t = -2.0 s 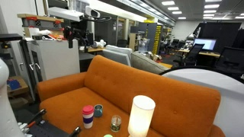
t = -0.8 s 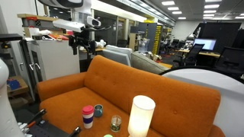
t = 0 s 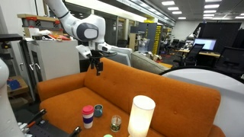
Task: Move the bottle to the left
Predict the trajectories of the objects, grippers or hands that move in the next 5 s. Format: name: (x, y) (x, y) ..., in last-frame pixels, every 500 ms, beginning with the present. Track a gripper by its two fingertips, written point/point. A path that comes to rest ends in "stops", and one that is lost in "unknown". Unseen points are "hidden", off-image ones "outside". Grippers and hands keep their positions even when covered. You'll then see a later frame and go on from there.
gripper: (99, 75)/(93, 69) (100, 74)/(94, 69) (100, 81)/(95, 75) (104, 100)/(101, 93) (105, 100)/(102, 93) (105, 103)/(103, 95) (108, 113)/(109, 106) (109, 114)/(110, 107) (110, 117)/(112, 110) (111, 121)/(115, 114) (111, 125)/(117, 118)

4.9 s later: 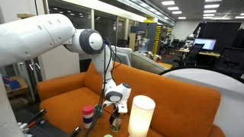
clear glass jar with green label: (116, 124) (116, 124) (117, 122) (118, 120) (118, 117) (115, 109) (112, 100) (103, 94) (91, 94) (89, 105) (89, 108)
gripper: (112, 124)/(117, 117) (112, 126)/(118, 120) (114, 126)/(118, 123) (116, 125)/(117, 125) (116, 121)/(116, 120) (115, 113)/(115, 112) (113, 104)/(113, 103) (104, 97)/(104, 96) (93, 95)/(93, 95) (91, 103)/(91, 103) (91, 109)/(91, 109)

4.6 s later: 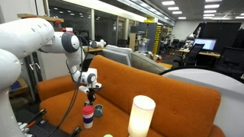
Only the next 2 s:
gripper: (91, 105)/(91, 105) (92, 109)/(91, 109) (96, 109)/(92, 107) (99, 104)/(93, 100) (104, 104)/(101, 98)

